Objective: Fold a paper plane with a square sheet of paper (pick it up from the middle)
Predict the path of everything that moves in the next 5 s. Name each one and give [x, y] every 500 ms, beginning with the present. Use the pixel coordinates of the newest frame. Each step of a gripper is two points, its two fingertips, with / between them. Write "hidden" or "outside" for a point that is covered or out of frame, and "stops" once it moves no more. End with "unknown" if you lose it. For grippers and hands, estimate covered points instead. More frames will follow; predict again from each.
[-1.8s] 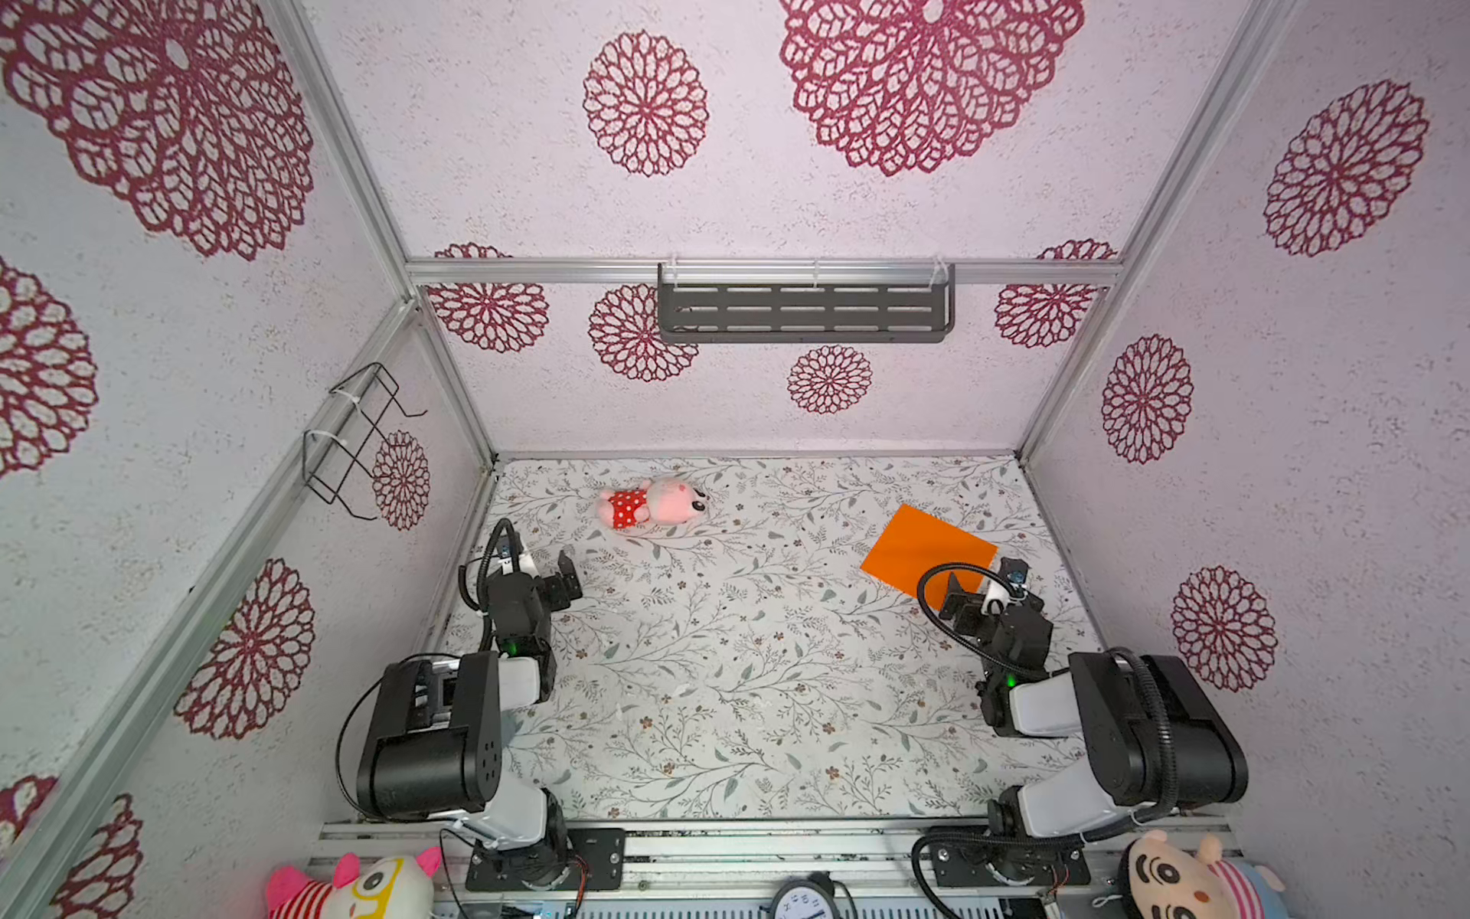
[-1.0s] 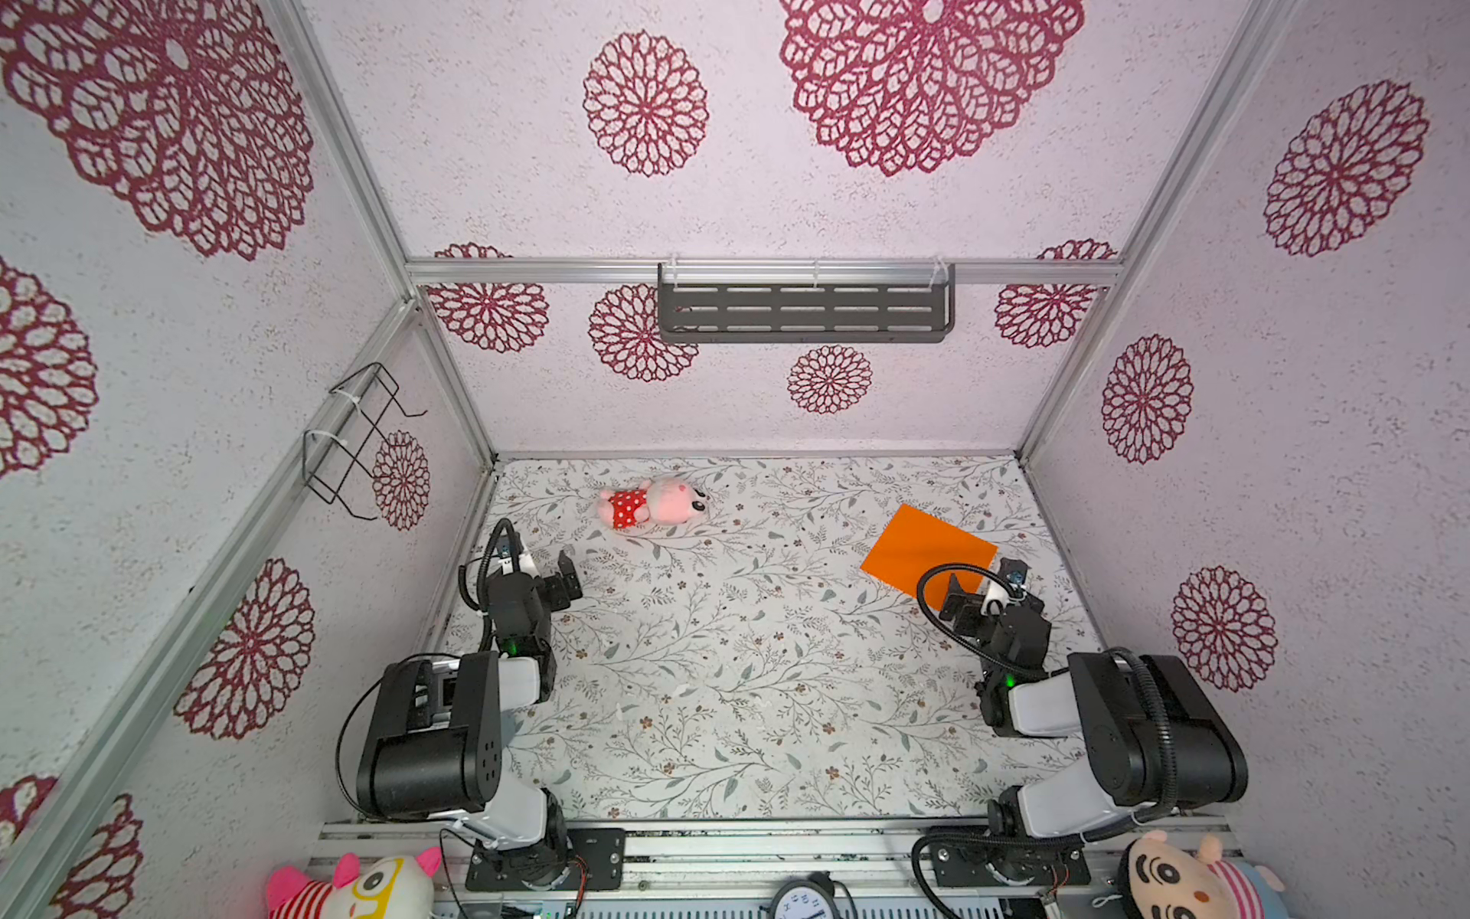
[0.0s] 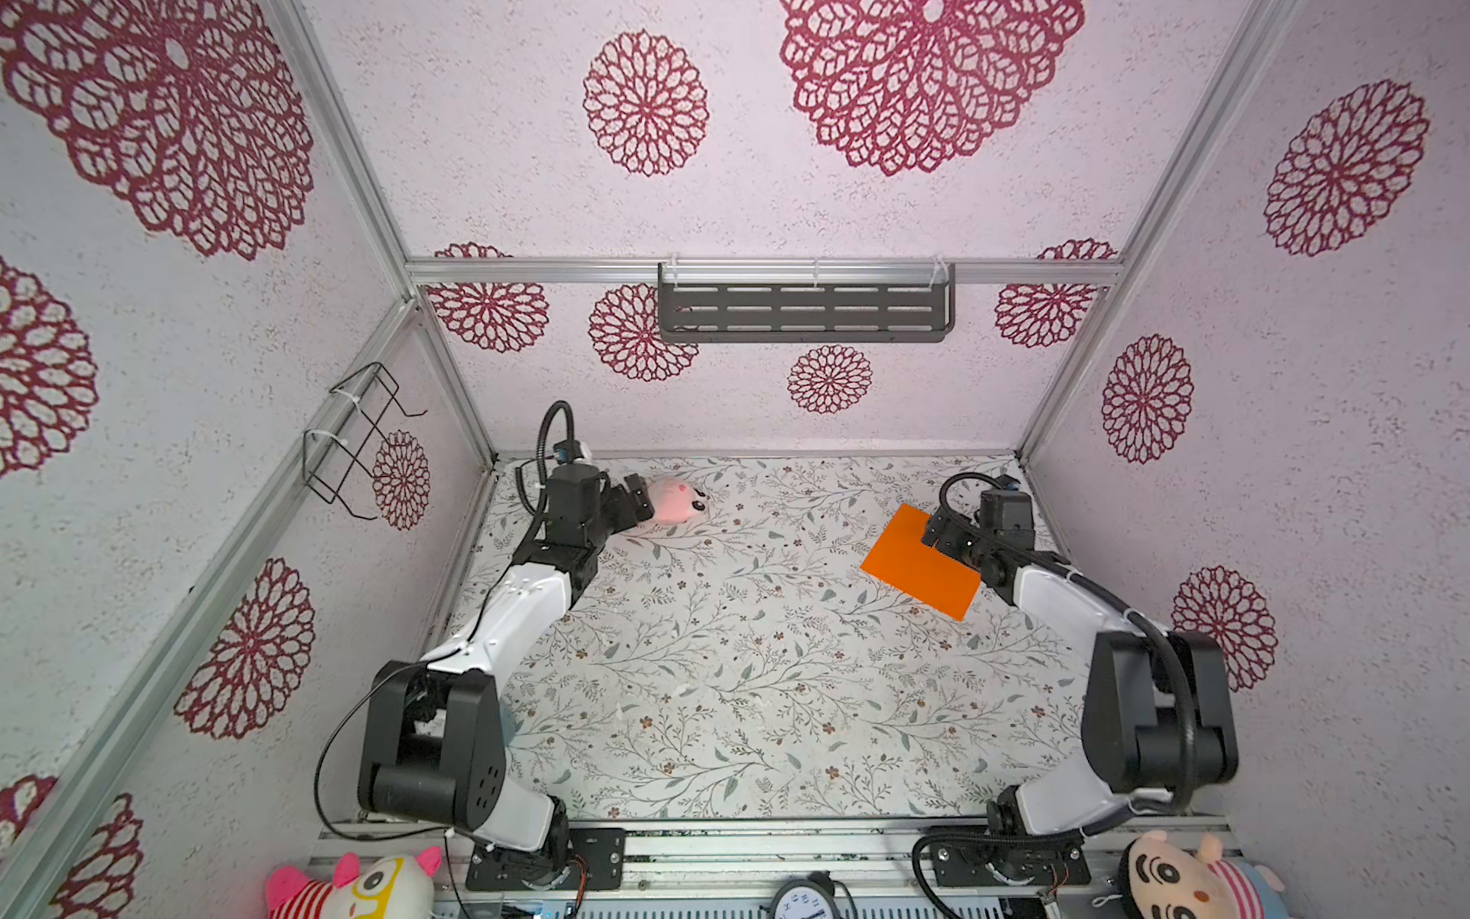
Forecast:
orange paper sheet: [928, 561] [890, 578] [851, 595] [817, 617] [794, 638] [803, 648] [811, 657] [810, 654] [809, 651] [801, 638] [791, 623]
robot's left gripper: [594, 501]/[644, 482] [680, 519]/[724, 505] [681, 536]/[726, 522] [667, 554]/[714, 538] [681, 591]/[724, 562] [697, 596]/[738, 566] [750, 617]/[782, 598] [762, 647]/[795, 630] [764, 647]/[799, 627] [766, 642]/[801, 621] [772, 636]/[794, 624]
robot's right gripper: [929, 522]/[974, 544] [898, 536]/[932, 557] [848, 563]/[884, 576] [749, 625]/[784, 628] [780, 573]/[813, 580] [793, 593]/[825, 599] [823, 614]/[852, 635] [830, 633]/[859, 647] [822, 637]/[849, 650] [809, 633]/[832, 647] [794, 633]/[812, 646]

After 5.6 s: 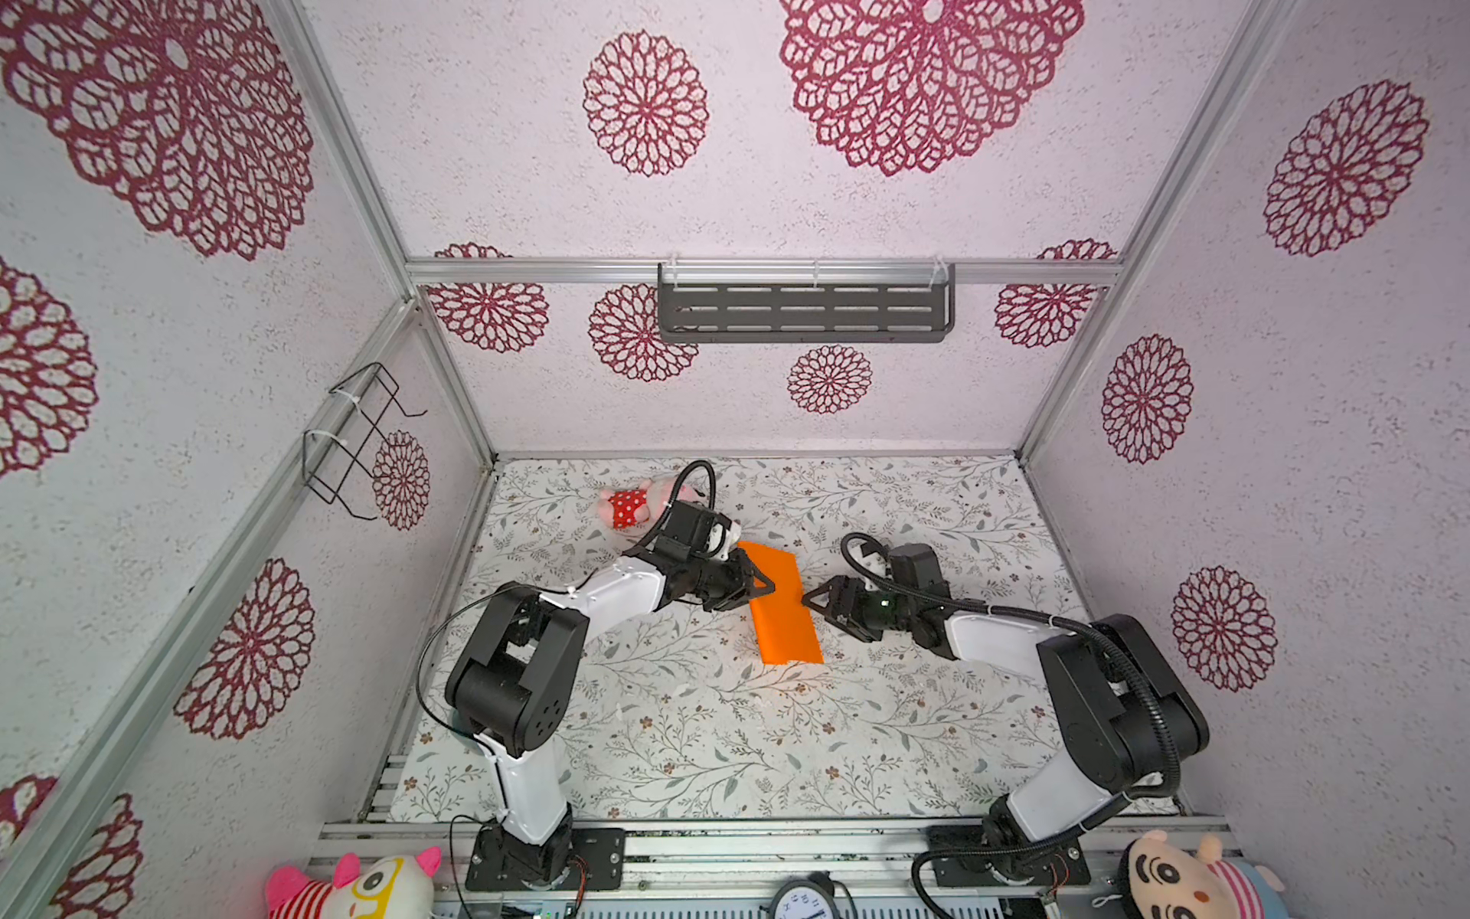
orange paper sheet: [779, 604] [777, 606] [774, 607] [762, 609] [745, 609] [731, 611] [723, 621] stops
robot's left gripper: [768, 593]/[775, 588] [765, 592]/[772, 587] [754, 600]/[772, 589] [725, 611]/[758, 591] [695, 618]/[735, 594] [684, 620]/[722, 597] [688, 627]/[722, 610] [691, 634]/[711, 626] stops
robot's right gripper: [802, 601]/[823, 616] [787, 589]/[799, 599] [798, 595]/[798, 595] [786, 589]/[787, 590] [764, 590]/[764, 591] [747, 593]/[748, 593] [736, 603]/[737, 604] [734, 604]/[742, 611] [743, 593]/[758, 604] [763, 583]/[784, 596] [765, 582]/[786, 595]

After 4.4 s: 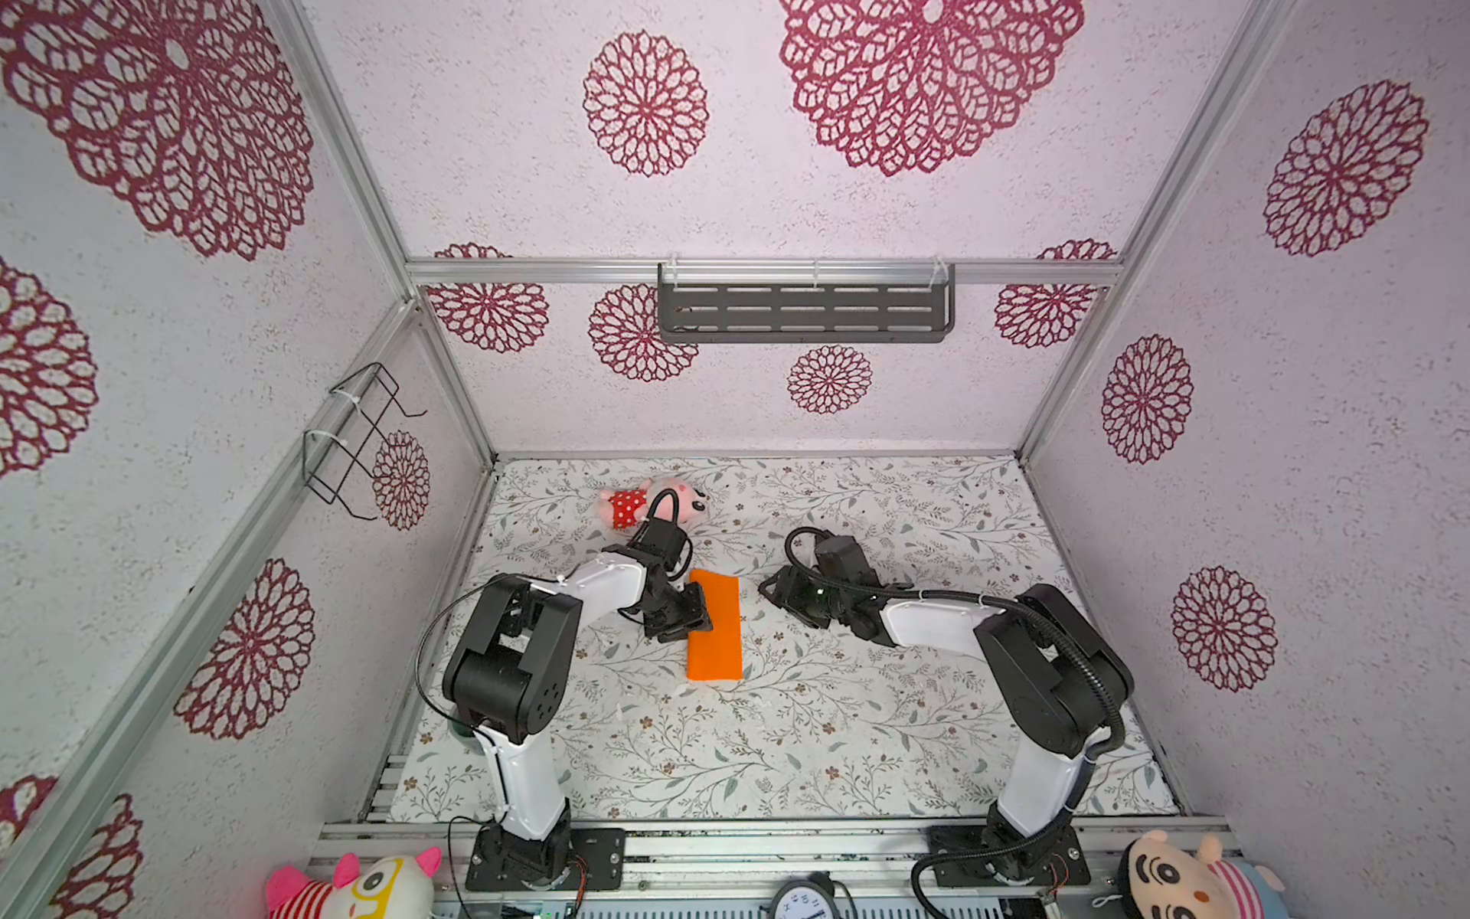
robot's left gripper: [690, 636]/[711, 628] [689, 639]/[710, 631] [688, 641]/[710, 632] [689, 641]/[709, 633] [689, 643]/[711, 634] [689, 643]/[711, 635] [689, 643]/[711, 635] [689, 638]/[715, 628] [699, 603]/[714, 596] [711, 626]/[715, 624] [692, 636]/[693, 635]
robot's right gripper: [760, 587]/[781, 600] [765, 582]/[786, 596] [759, 585]/[779, 598] [756, 590]/[774, 601] [749, 594]/[767, 605] [726, 604]/[736, 610] [724, 614]/[729, 618] stops

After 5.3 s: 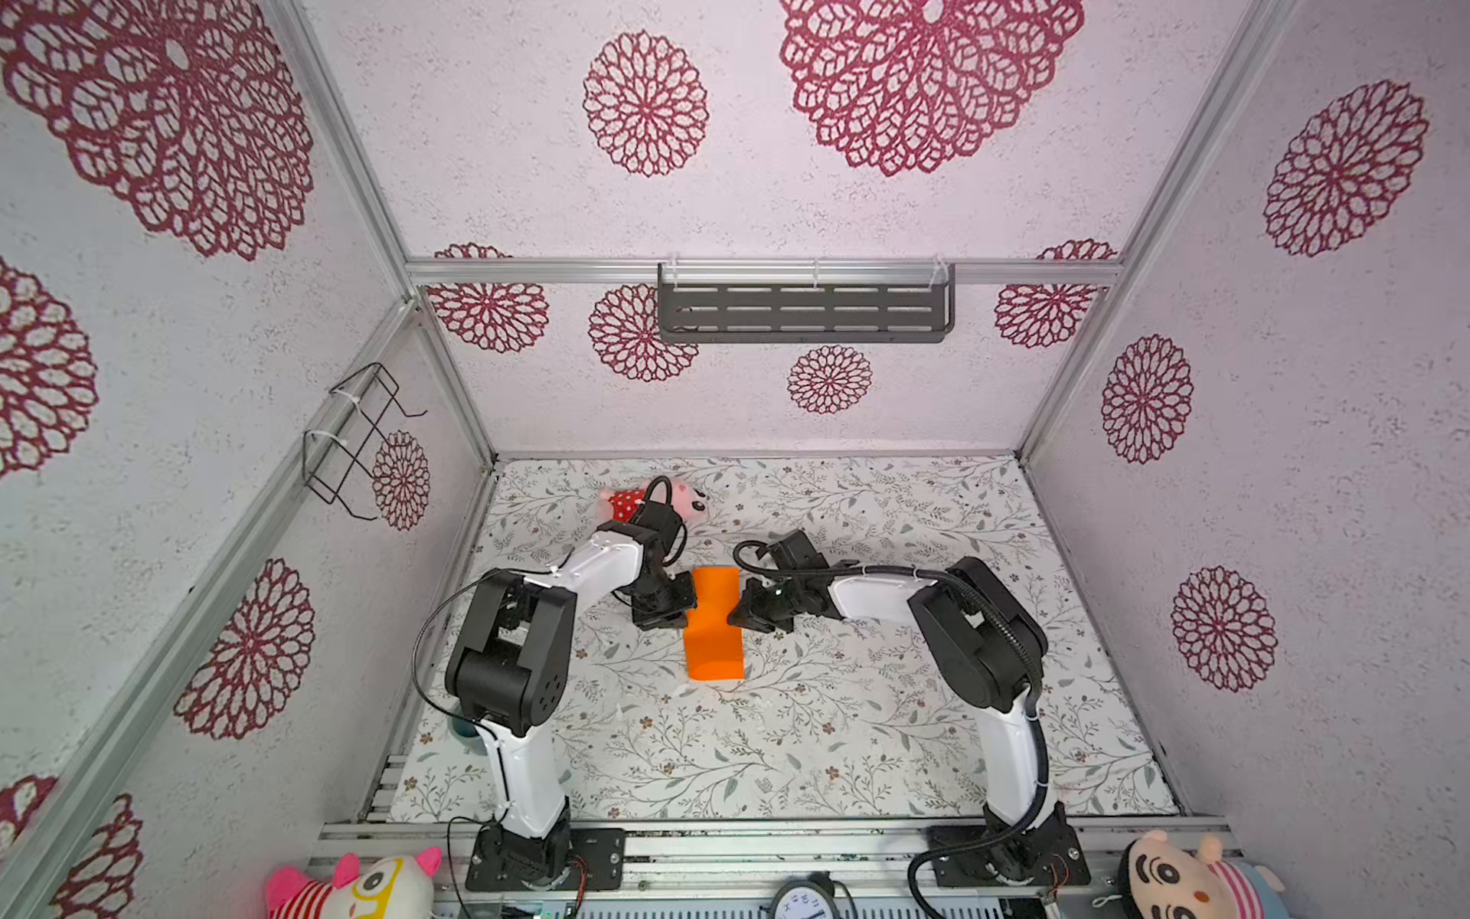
robot's left gripper: [686, 624]/[687, 624] [700, 615]/[701, 615] [673, 615]/[674, 615] [698, 590]/[699, 590] [682, 600]/[683, 600] [694, 582]/[695, 582] [690, 584]/[691, 584] [676, 586]/[677, 586] [702, 632]/[702, 631] [683, 664]/[684, 664] [691, 635]/[692, 635]

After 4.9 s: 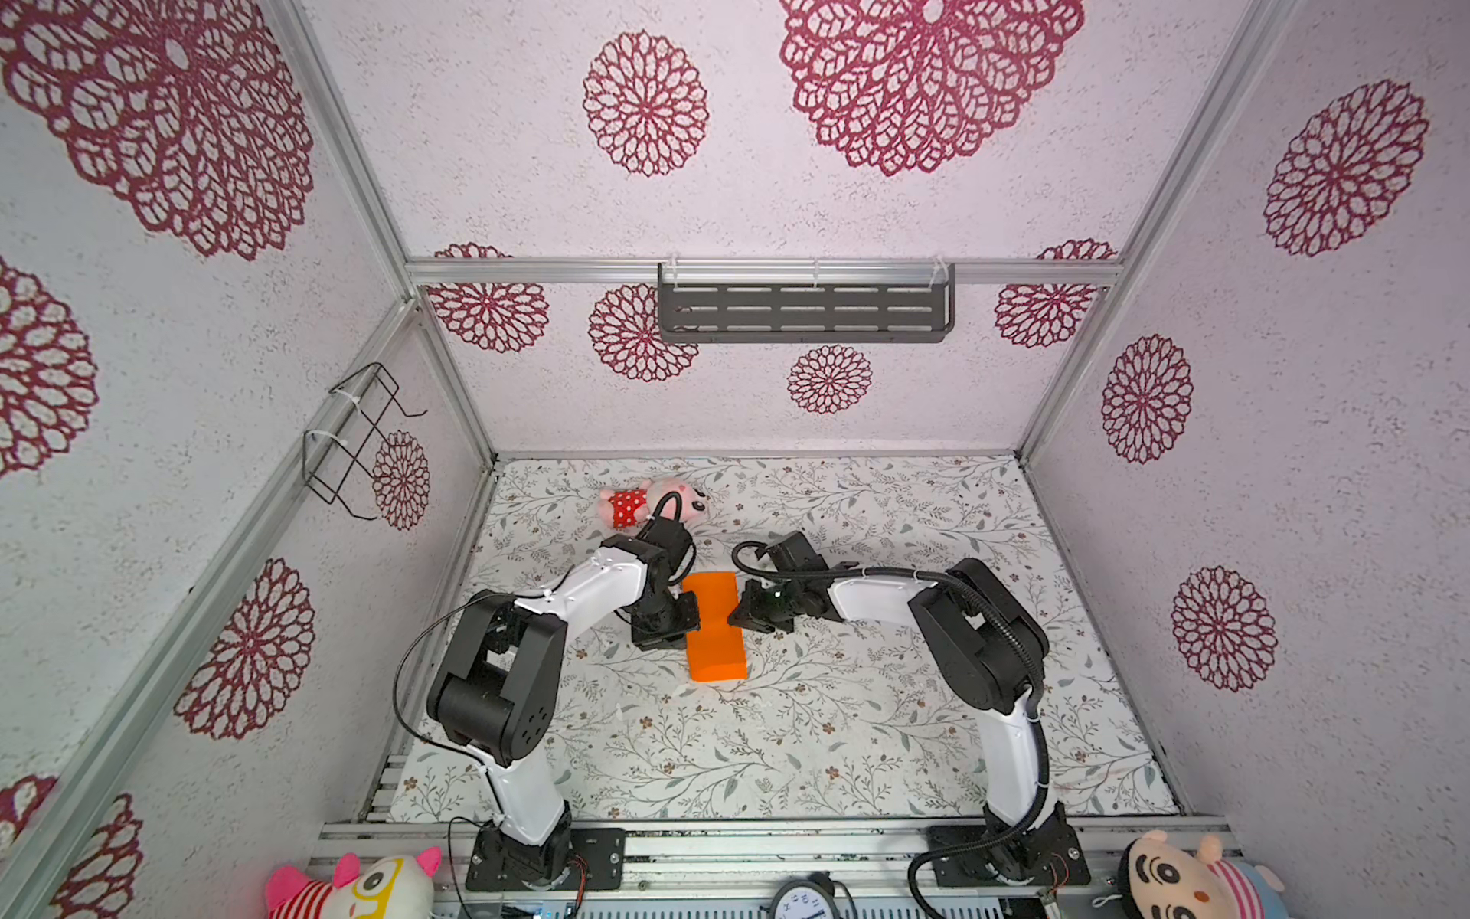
orange paper sheet: [714, 627] [714, 627] [714, 627] [714, 627] [714, 627] [716, 627] [727, 621] [751, 609] stops
robot's left gripper: [685, 647]/[686, 646] [690, 651]/[691, 651] [679, 662]/[681, 662] [694, 667]/[696, 667] [685, 679]/[687, 679] [673, 677]/[694, 669] [707, 664]/[726, 654] [737, 655]/[761, 641] [713, 585]/[718, 581] [714, 591]/[715, 590] [710, 595]/[710, 595]
robot's right gripper: [731, 623]/[735, 624] [732, 623]/[735, 624] [732, 623]/[735, 624] [732, 623]/[735, 624] [732, 623]/[735, 624] [729, 619]/[734, 621] [747, 604]/[758, 608] [790, 594]/[801, 598] [735, 600]/[738, 600] [727, 617]/[728, 617] [726, 622]/[728, 621]

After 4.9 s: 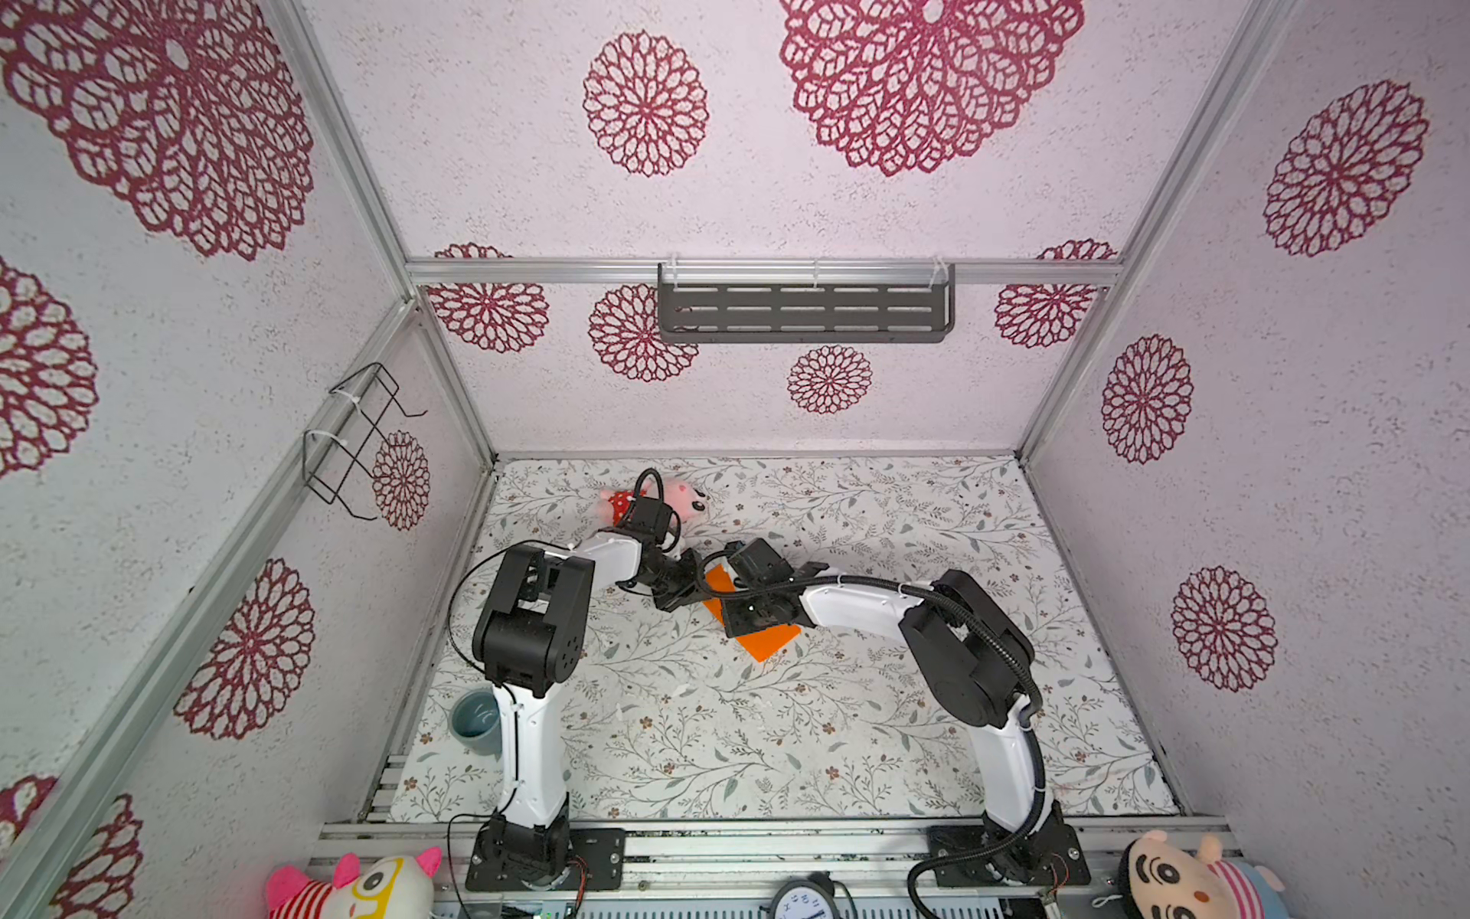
robot's left gripper: [710, 595]/[710, 594] [710, 595]/[710, 595] [710, 595]/[710, 595] [712, 596]/[714, 594] [713, 598]/[718, 595] [715, 610]/[718, 608] [694, 602]/[696, 601] [682, 593]/[687, 592] [672, 583]/[675, 583] [668, 587]/[687, 580] [693, 600]/[713, 587]
robot's right gripper: [726, 621]/[727, 621] [729, 635]/[731, 634] [744, 650]/[745, 650] [747, 643]/[749, 642] [740, 637]/[742, 636] [741, 638]/[743, 638] [742, 640]/[744, 639] [742, 640]/[744, 640] [741, 639]/[743, 639] [759, 597]/[780, 599] [769, 612]/[788, 616]

